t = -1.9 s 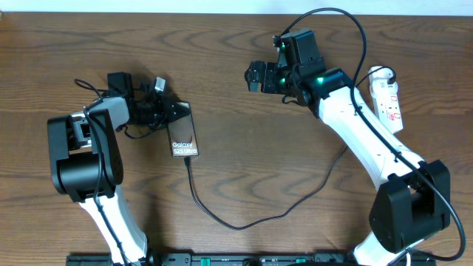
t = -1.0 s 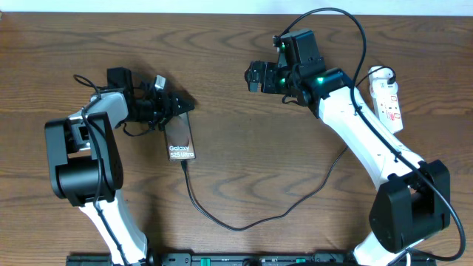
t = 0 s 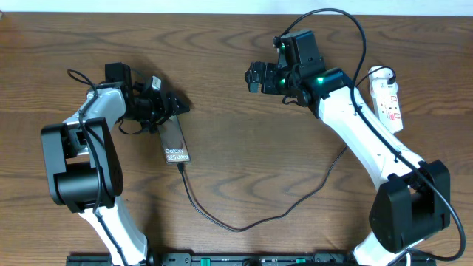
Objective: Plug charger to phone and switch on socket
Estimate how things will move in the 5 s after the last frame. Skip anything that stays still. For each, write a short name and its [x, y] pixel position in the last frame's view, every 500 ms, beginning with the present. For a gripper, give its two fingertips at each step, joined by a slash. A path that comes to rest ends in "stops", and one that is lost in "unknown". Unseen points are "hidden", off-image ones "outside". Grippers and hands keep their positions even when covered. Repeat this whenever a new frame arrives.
Galaxy S25 Ultra phone: [172, 136] [171, 137] [170, 137] [173, 139] [177, 139] [181, 139] stops
robot's left gripper: [172, 123]/[187, 111] [171, 124]/[187, 112] [168, 127]/[185, 114] [165, 130]/[183, 117] [164, 131]/[182, 119] [163, 131]/[182, 119] [161, 135]/[180, 123] [150, 131]/[171, 120] [155, 90]/[177, 87] [171, 87]/[194, 88] [171, 87]/[194, 88]
robot's right gripper: [247, 77]/[280, 80] [247, 77]/[280, 80] [247, 77]/[280, 80] [248, 77]/[280, 80] [248, 77]/[280, 80] [248, 77]/[280, 81] [248, 78]/[280, 82] [248, 78]/[280, 82] [278, 78]/[313, 87] [430, 59]/[457, 83] [391, 83]/[414, 96]

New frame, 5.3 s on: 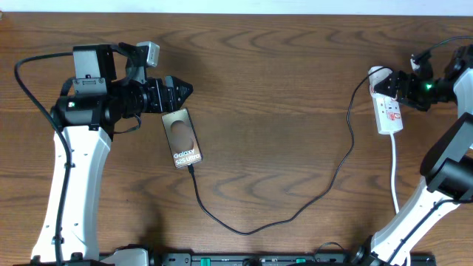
robot's left gripper: [169, 87]/[193, 88] [169, 87]/[192, 88] [169, 87]/[192, 88] [167, 88]/[191, 89] [168, 88]/[191, 89] [168, 90]/[191, 90] [167, 90]/[191, 91] [167, 90]/[191, 91] [167, 90]/[191, 91] [154, 106]/[182, 110] [139, 126]/[174, 140]
robot's right gripper: [376, 88]/[398, 99] [374, 87]/[397, 97] [371, 87]/[394, 98] [372, 88]/[395, 99] [371, 84]/[391, 97] [369, 83]/[388, 101] [389, 115]/[414, 137] [428, 87]/[458, 120] stops

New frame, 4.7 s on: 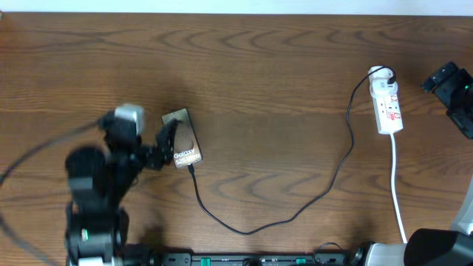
robot's left gripper: [145, 112]/[176, 122] [143, 135]/[177, 148] [150, 148]/[180, 158] [131, 150]/[163, 153] stops
robot's right gripper: [429, 86]/[459, 119] [429, 86]/[459, 119] [429, 86]/[459, 119] [429, 86]/[459, 119] [429, 86]/[459, 119] [429, 86]/[459, 119] [431, 82]/[460, 116] [383, 42]/[419, 61] [364, 99]/[403, 109] [363, 141]/[402, 149] [352, 148]/[390, 154]

